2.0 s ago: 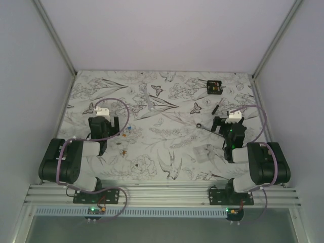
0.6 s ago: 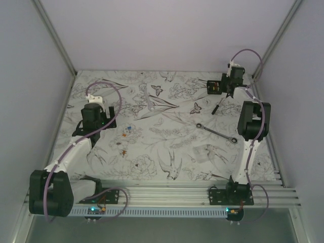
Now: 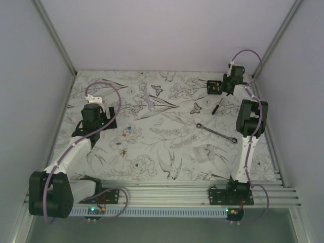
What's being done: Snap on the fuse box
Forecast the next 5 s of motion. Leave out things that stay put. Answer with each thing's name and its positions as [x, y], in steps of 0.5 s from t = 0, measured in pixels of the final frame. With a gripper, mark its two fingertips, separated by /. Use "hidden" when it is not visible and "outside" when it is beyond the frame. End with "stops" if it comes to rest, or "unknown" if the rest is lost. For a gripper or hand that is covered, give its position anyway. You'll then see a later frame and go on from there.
black fuse box: [214, 87] [215, 88] [209, 96] [191, 111] [174, 128] [172, 131] stops
robot's left gripper: [96, 122]/[114, 120] [96, 122]/[114, 121] [98, 124]/[116, 120] [106, 137]/[121, 131] [113, 145]/[129, 140] [114, 149]/[130, 144] [116, 154]/[130, 150] [118, 156]/[127, 153] [122, 155]/[128, 151] [123, 153]/[129, 148] [124, 150]/[131, 146]
robot's right gripper: [222, 89]/[226, 90] [222, 91]/[222, 91] [217, 100]/[217, 100] [191, 118]/[191, 118] [182, 131]/[182, 131] [179, 133]/[182, 133] [178, 129]/[190, 127] [183, 130]/[199, 128] stops

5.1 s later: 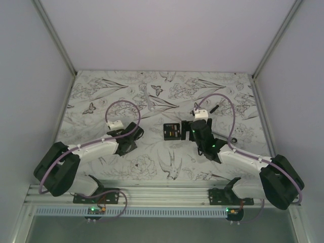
small orange fuse: hidden hidden hidden hidden [157, 145] [165, 144] hidden hidden hidden hidden hidden
robot's left gripper: [124, 150]/[131, 147] [124, 150]/[130, 148] [126, 149]/[130, 148] [128, 149]/[131, 148] [136, 143]/[138, 143] [141, 139]/[146, 138] [138, 144]/[152, 142] [126, 148]/[141, 143] stops
robot's right gripper: [183, 130]/[200, 128] [183, 130]/[200, 128] [183, 130]/[200, 128] [180, 129]/[196, 127] [171, 134]/[185, 128] [167, 139]/[179, 133] [169, 143]/[180, 138] [162, 144]/[170, 139] [164, 144]/[170, 139] [165, 143]/[169, 140] [167, 143]/[169, 141]

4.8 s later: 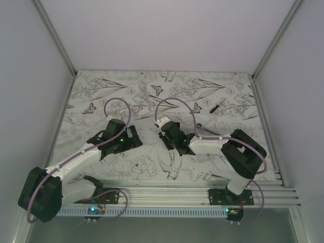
robot's left gripper: [126, 148]/[142, 143] [130, 147]/[144, 143] [134, 145]/[147, 142] [127, 148]/[142, 144] [116, 149]/[132, 143] [110, 150]/[126, 143] stops
robot's right gripper: [166, 143]/[169, 141] [166, 141]/[168, 140] [163, 140]/[167, 138] [166, 165]/[172, 158] [164, 176]/[171, 168] [164, 177]/[169, 170] [169, 171]/[172, 168] [169, 169]/[173, 165] [172, 177]/[176, 173] [169, 171]/[171, 169] [172, 158]/[175, 154]

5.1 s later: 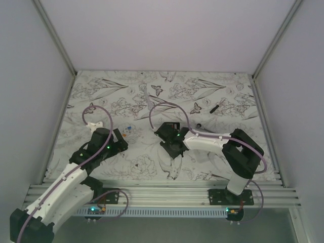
robot's left gripper: [110, 151]/[126, 144] [112, 151]/[128, 145] [112, 151]/[128, 145] [112, 151]/[128, 145] [112, 151]/[128, 145] [115, 151]/[131, 145] [131, 146]/[145, 142] [143, 142]/[150, 141] [149, 139]/[152, 139] stops
robot's right gripper: [173, 155]/[177, 152] [169, 153]/[178, 148] [165, 153]/[173, 150] [168, 154]/[174, 152] [168, 154]/[173, 152] [170, 155]/[173, 153] [165, 145]/[168, 144] [158, 138]/[161, 138] [153, 135]/[156, 135] [149, 133]/[152, 132] [148, 134]/[151, 134]

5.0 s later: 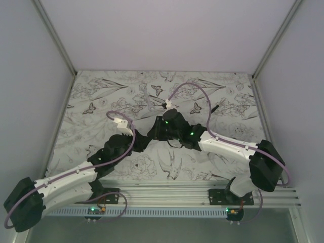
small orange fuse: hidden hidden [151, 139] [156, 142] [158, 143] hidden hidden hidden hidden hidden hidden
robot's left gripper: [150, 137]/[151, 137] [149, 137]/[150, 137] [150, 141]/[150, 141] [156, 143]/[156, 143] [159, 147]/[159, 148] [161, 148]/[161, 148] [160, 147]/[160, 147] [143, 139]/[152, 144] [120, 141]/[138, 144] [112, 141]/[131, 143] [111, 141]/[130, 143]
robot's right gripper: [148, 134]/[151, 134] [147, 135]/[151, 135] [157, 131]/[164, 128] [160, 144]/[162, 135] [160, 147]/[160, 141] [159, 146]/[159, 143] [159, 144]/[159, 144] [163, 128]/[163, 128] [170, 119]/[170, 119] [170, 121]/[170, 121] [170, 124]/[171, 124]

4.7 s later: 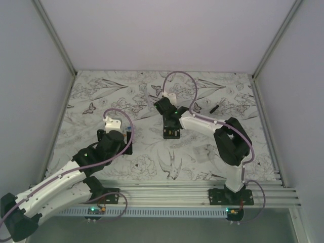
black fuse box: [172, 131] [172, 131] [172, 131] [172, 131] [172, 132] [171, 134] [171, 141] [174, 142] stops
robot's right gripper: [170, 122]/[170, 122] [170, 124]/[170, 124] [170, 125]/[170, 125] [170, 124]/[170, 124] [170, 125]/[170, 125] [169, 129]/[169, 129] [169, 136]/[169, 136] [169, 138]/[172, 137] [170, 137]/[173, 135] [172, 135]/[173, 135] [173, 137]/[174, 137]

